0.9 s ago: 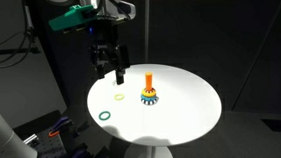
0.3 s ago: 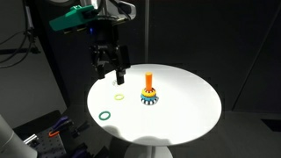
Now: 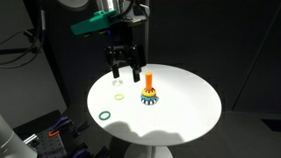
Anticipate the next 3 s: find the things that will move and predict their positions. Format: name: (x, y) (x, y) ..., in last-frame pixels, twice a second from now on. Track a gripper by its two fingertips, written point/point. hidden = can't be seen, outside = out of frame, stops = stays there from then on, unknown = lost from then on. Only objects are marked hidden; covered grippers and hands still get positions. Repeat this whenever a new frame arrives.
black two-finger gripper: (116, 77)/(137, 81) (138, 75)/(157, 78) (139, 73)/(158, 77) (136, 75)/(154, 79) (135, 76)/(152, 81) stops

